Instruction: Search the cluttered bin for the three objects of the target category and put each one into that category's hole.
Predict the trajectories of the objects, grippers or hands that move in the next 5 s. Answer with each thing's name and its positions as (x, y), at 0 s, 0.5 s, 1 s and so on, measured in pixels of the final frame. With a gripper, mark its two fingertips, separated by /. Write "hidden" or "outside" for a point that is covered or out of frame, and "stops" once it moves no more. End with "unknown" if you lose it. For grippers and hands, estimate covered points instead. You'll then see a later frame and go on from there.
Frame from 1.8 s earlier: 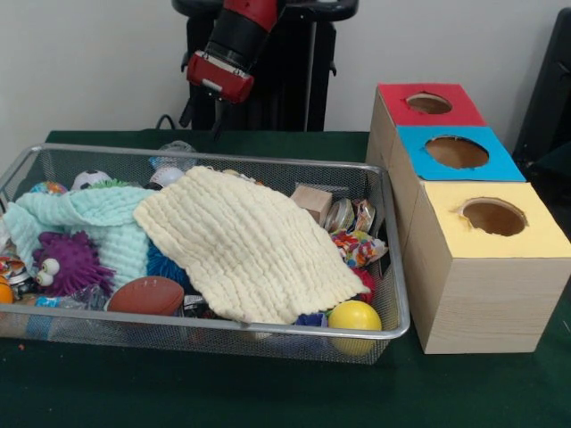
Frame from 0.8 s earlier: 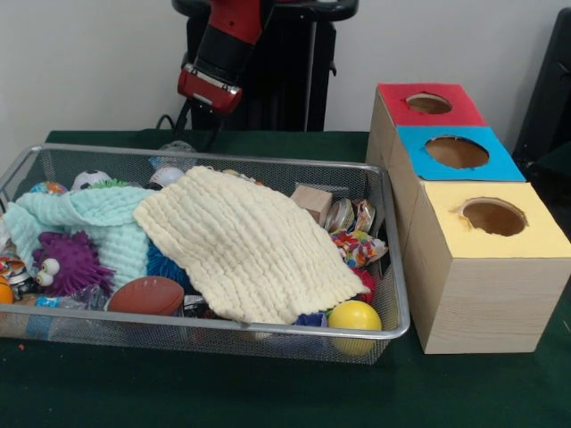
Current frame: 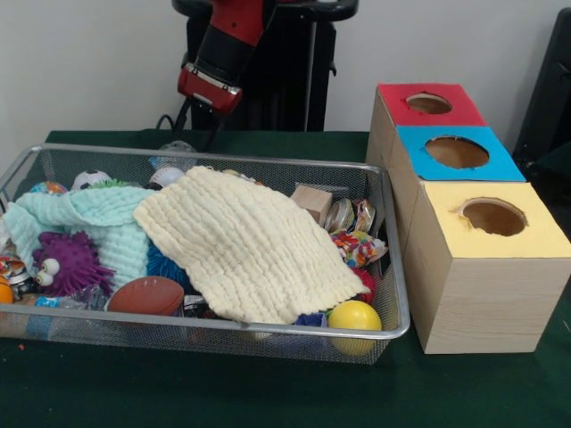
crushed clear plastic bottle: (174, 158) (174, 158) (171, 159) (169, 159) (167, 160) (167, 160) (167, 160) (178, 156) (194, 158) (202, 163) (202, 163)
gripper: (197, 145)/(176, 135) (188, 148)/(167, 136) (181, 151)/(160, 139) (180, 152)/(159, 140) (172, 149)/(164, 144) (172, 149)/(164, 144) (172, 148)/(165, 144) (176, 146)/(172, 144) (187, 122)/(187, 122) (194, 106)/(194, 106) (192, 108)/(192, 108)

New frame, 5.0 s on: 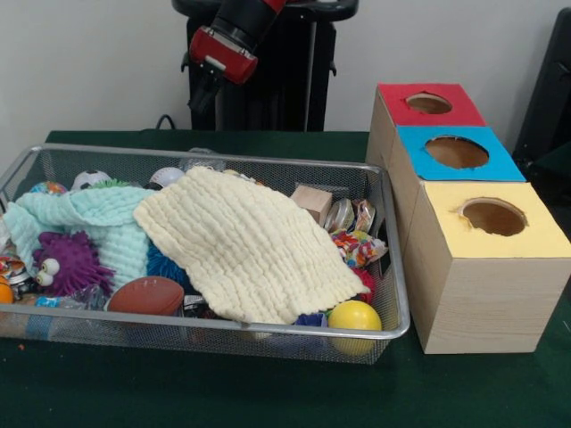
crushed clear plastic bottle: (202, 163) (202, 163) (202, 163) (202, 163) (200, 163) (197, 161) (198, 158) (194, 150) (189, 139) stops
gripper: (192, 108)/(192, 108) (208, 126)/(208, 126) (203, 143)/(203, 143) (219, 156)/(194, 149) (221, 160)/(195, 154) (213, 163)/(190, 155) (214, 161)/(190, 153) (209, 155)/(196, 150) (206, 153)/(206, 153) stops

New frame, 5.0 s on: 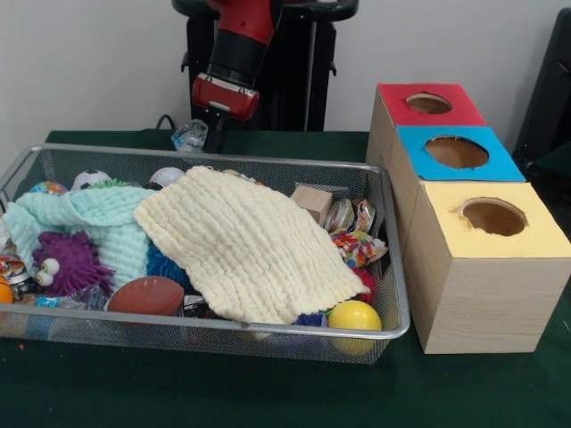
crushed clear plastic bottle: (190, 137) (196, 148) stops
gripper: (208, 152)/(208, 152) (216, 133)/(216, 133) (212, 133)/(212, 133) (215, 140)/(215, 140) (229, 149)/(206, 140) (229, 149)/(206, 140) (220, 148)/(198, 139) (215, 148)/(193, 138) stops

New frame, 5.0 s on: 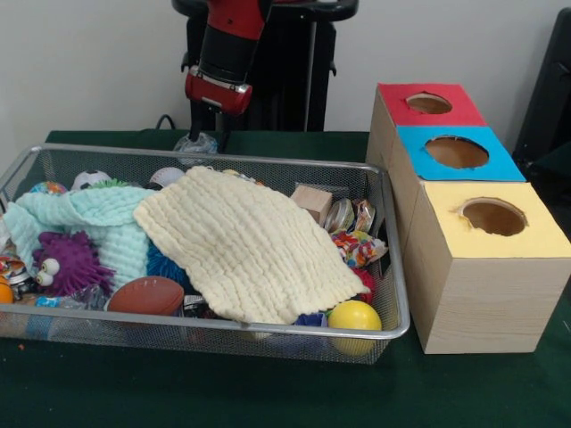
gripper: (213, 149)/(194, 142) (213, 149)/(194, 142) (213, 148)/(194, 142) (209, 147)/(205, 146) (213, 150)/(213, 150) (214, 149)/(214, 149) (217, 130)/(217, 130) (232, 134)/(225, 131) (247, 141)/(223, 132) (244, 143)/(221, 135) (230, 145)/(208, 136)

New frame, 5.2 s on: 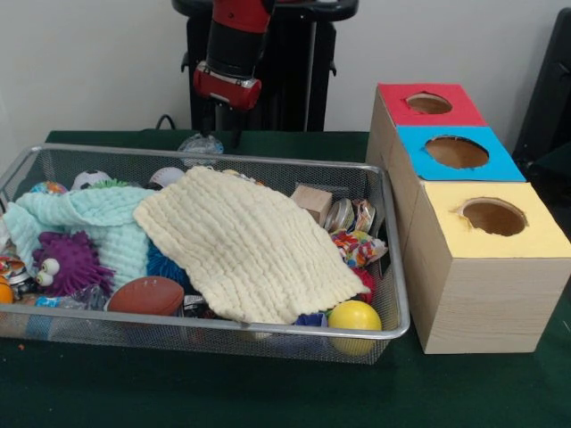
gripper: (226, 145)/(205, 137) (217, 141)/(196, 133) (210, 136)/(189, 128) (213, 139)/(192, 132) (217, 142)/(195, 135) (217, 141)/(196, 135) (205, 138)/(205, 138) (205, 139)/(205, 139) (211, 138)/(211, 138) (216, 145)/(216, 145) (216, 146)/(216, 146)

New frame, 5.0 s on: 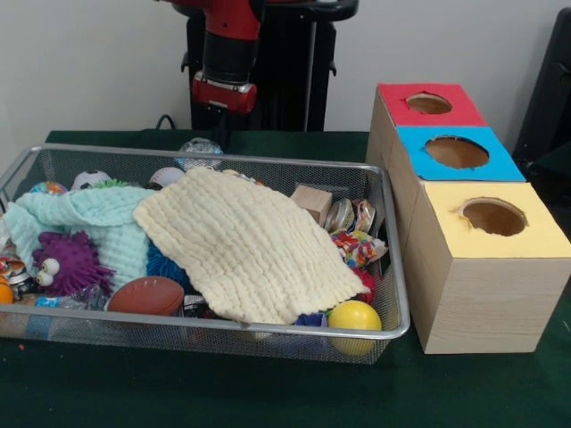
gripper: (216, 146)/(216, 146) (214, 146)/(214, 146) (214, 146)/(214, 146) (217, 146)/(213, 146) (217, 146)/(214, 146) (218, 142)/(210, 141) (217, 141)/(194, 136) (213, 143)/(190, 138) (231, 147)/(207, 144) (231, 146)/(207, 144) (223, 144)/(199, 141)

